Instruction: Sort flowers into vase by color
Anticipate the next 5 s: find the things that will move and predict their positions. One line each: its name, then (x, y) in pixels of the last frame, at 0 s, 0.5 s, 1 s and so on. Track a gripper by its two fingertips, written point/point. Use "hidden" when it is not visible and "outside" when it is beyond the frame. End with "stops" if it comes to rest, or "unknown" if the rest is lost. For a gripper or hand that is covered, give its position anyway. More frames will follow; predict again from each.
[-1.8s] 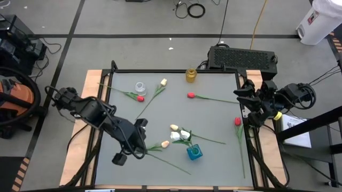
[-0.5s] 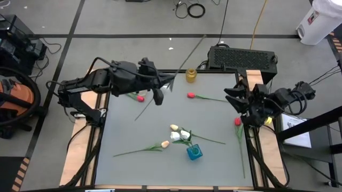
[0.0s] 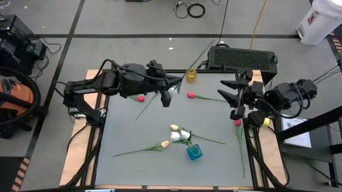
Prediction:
white tulip with green stem: (189, 71) (198, 74) (206, 79) (210, 81) (211, 82) (212, 83) stops
robot's left gripper: (181, 78)/(181, 78) (192, 81)/(192, 81) (201, 87)/(201, 87) (203, 88)/(203, 88) (206, 92)/(206, 92) (206, 92)/(206, 92) stops
robot's right gripper: (218, 90)/(220, 82) (212, 90)/(215, 82) (210, 90)/(213, 83) (209, 90)/(212, 83) (208, 90)/(211, 82) (208, 89)/(211, 82) (209, 88)/(211, 81) (202, 93)/(204, 86) (204, 90)/(206, 84) (205, 87)/(205, 87) (205, 87)/(205, 87)

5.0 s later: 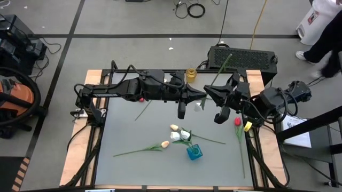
white tulip with green stem: (211, 85) (221, 78) (229, 78) (230, 86) (221, 95) (209, 95) (200, 97) (196, 95) stops
robot's left gripper: (205, 94)/(205, 95) (205, 93)/(205, 96) (204, 90)/(204, 94) (201, 82)/(201, 86) (196, 81)/(198, 91) (196, 85)/(198, 95) (196, 85)/(199, 95) (195, 85)/(198, 95) (194, 85)/(197, 94) (194, 84)/(198, 93) (196, 89)/(199, 98)
robot's right gripper: (205, 87)/(205, 87) (212, 79)/(212, 79) (231, 68)/(231, 68) (228, 77)/(228, 77) (218, 86)/(218, 86) (208, 83)/(208, 83) (198, 84)/(198, 84) (195, 83)/(195, 83) (196, 79)/(196, 79) stops

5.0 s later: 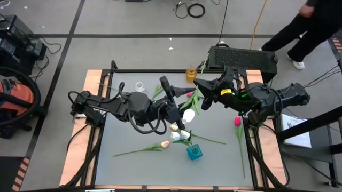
white tulip with green stem: (196, 92) (196, 94) (193, 93) (193, 92) (192, 91) (190, 91) (181, 93) (175, 88) (185, 95) (188, 97) (190, 99)
robot's left gripper: (196, 89)/(199, 98) (196, 88)/(199, 98) (197, 91)/(199, 96) (198, 93)/(198, 93) (197, 92)/(197, 93) (193, 87)/(193, 87) (186, 80)/(186, 80) (183, 82)/(183, 82) (192, 93)/(192, 94) (193, 95)/(193, 95) (196, 97)/(196, 98)
robot's right gripper: (194, 81)/(194, 81) (193, 82)/(193, 82) (190, 82)/(190, 82) (190, 81)/(190, 81) (190, 80)/(190, 81) (198, 78)/(195, 81) (212, 84)/(209, 84) (213, 105)/(212, 100) (207, 112)/(207, 106) (204, 107)/(205, 99) (194, 105)/(196, 98)

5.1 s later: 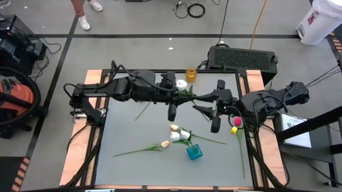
white tulip with green stem: (191, 99) (190, 102) (190, 103) (190, 104) (192, 103) (197, 101) (210, 99) (232, 97) (241, 94) (232, 108) (221, 120)
robot's left gripper: (196, 97)/(196, 97) (196, 100)/(196, 100) (196, 102)/(196, 102) (196, 103)/(196, 104) (196, 104)/(196, 105) (195, 101)/(195, 106) (181, 92)/(182, 97) (152, 80)/(155, 85) (126, 79)/(130, 82) (126, 88)/(130, 91) (131, 92)/(135, 94)
robot's right gripper: (193, 106)/(195, 99) (192, 107)/(193, 100) (192, 107)/(192, 104) (190, 108)/(190, 106) (190, 107)/(190, 107) (194, 103)/(194, 103) (207, 105)/(207, 105) (231, 101)/(231, 101) (239, 97)/(239, 97) (229, 116)/(229, 116) (219, 125)/(219, 125)

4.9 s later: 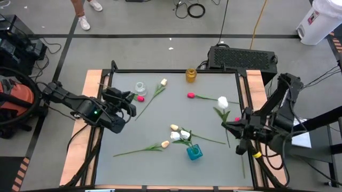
white tulip with green stem: (224, 119) (206, 123) (195, 115) (212, 109) (210, 114) (207, 119) (203, 120) (201, 121) (199, 120) (197, 122) (196, 123)
robot's right gripper: (222, 123)/(222, 123) (205, 126)/(205, 126) (194, 119)/(194, 119) (208, 113)/(208, 113) (210, 117)/(210, 117) (202, 126)/(202, 126) (200, 125)/(200, 125) (197, 127)/(197, 127) (195, 124)/(195, 124) (193, 126)/(193, 126) (193, 128)/(193, 128)

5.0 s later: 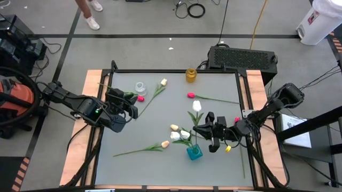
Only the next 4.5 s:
white tulip with green stem: (196, 123) (195, 126) (195, 127) (195, 127) (199, 133) (204, 139) stops
robot's right gripper: (193, 128)/(193, 128) (192, 130)/(192, 130) (192, 131)/(192, 131) (192, 131)/(192, 131) (194, 138)/(193, 134) (195, 144)/(194, 137) (201, 142)/(199, 135) (212, 141)/(209, 134) (212, 143)/(210, 136) (212, 145)/(210, 139)

